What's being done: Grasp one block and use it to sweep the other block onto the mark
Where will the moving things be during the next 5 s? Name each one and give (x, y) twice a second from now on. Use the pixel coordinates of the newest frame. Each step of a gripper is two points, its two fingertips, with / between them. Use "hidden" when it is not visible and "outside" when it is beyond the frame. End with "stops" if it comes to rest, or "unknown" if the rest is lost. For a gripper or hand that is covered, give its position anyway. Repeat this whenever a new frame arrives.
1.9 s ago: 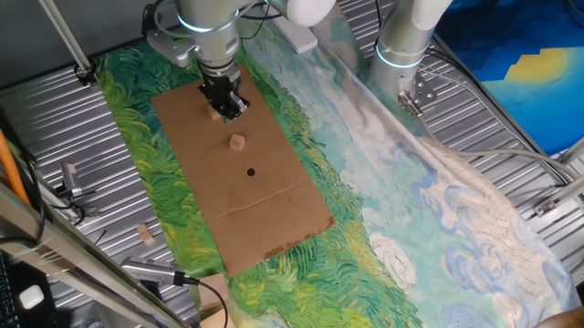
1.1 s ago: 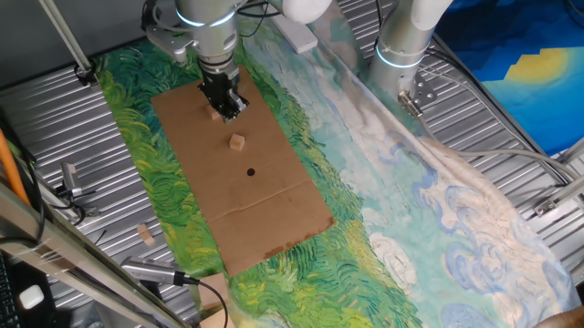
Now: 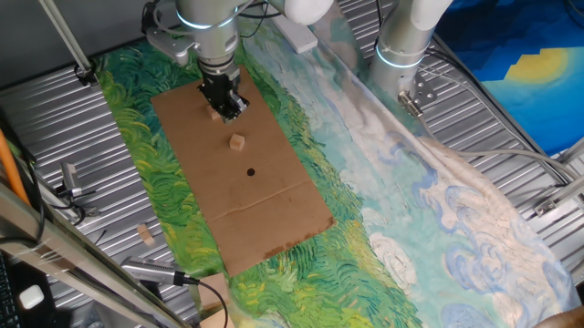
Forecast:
gripper: (228, 121)/(228, 121) (228, 120)/(228, 120) (221, 111)/(221, 111) (199, 94)/(199, 94) (188, 82)/(188, 82) (187, 69)/(187, 69) stops

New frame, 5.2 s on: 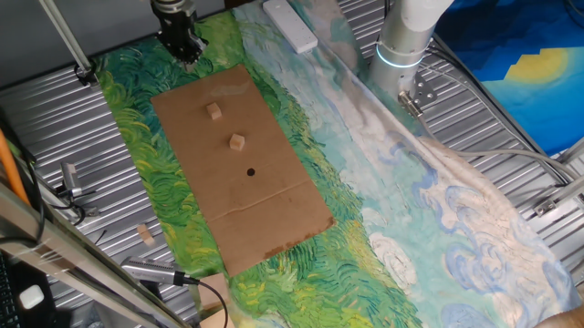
gripper: (189, 69)/(189, 69) (189, 69)/(189, 69) (190, 69)/(190, 69) (194, 85)/(194, 85) (198, 97)/(196, 97) (210, 109)/(197, 107) (215, 113)/(195, 111) (216, 114)/(196, 112) (217, 116)/(196, 115) (213, 116)/(200, 115) (212, 116)/(201, 115)

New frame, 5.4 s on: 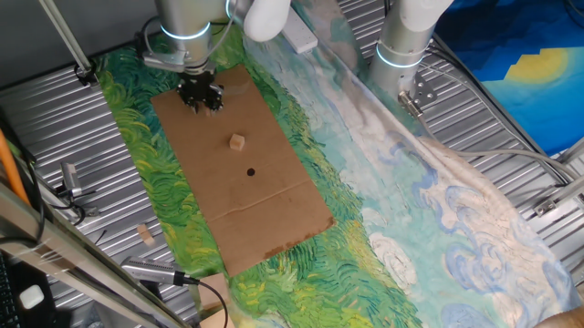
gripper: (212, 114)/(199, 112) (207, 114)/(204, 113) (206, 111)/(206, 111) (206, 111)/(206, 111) (205, 112)/(205, 112) (205, 112)/(205, 112) (206, 112)/(206, 112) (205, 111)/(205, 111) (205, 111)/(205, 111) (206, 102)/(206, 102) (209, 92)/(208, 92)

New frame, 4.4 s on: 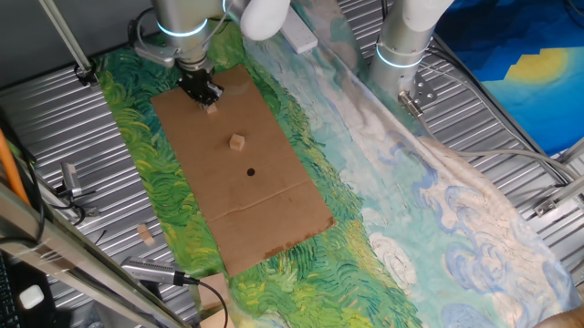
gripper: (206, 104)/(206, 104) (209, 93)/(208, 93) (213, 92)/(205, 92) (222, 93)/(196, 94) (220, 98)/(197, 99) (214, 101)/(203, 101) (209, 102)/(209, 102) (209, 103)/(209, 103) (211, 102)/(207, 102) (215, 102)/(200, 101) (213, 102)/(186, 101)

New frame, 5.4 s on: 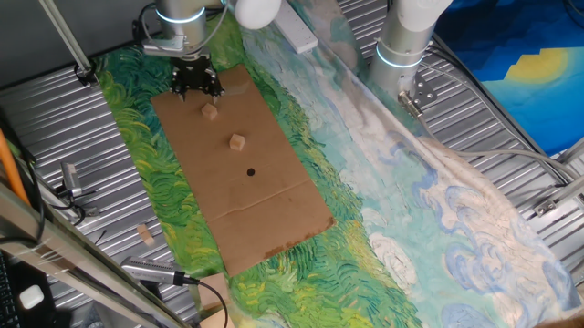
gripper: (213, 102)/(187, 101) (213, 102)/(187, 101) (213, 102)/(187, 101) (213, 101)/(186, 100) (208, 102)/(188, 98) (203, 103)/(192, 98) (204, 107)/(195, 100) (210, 109)/(200, 103) (213, 110)/(203, 103) stops

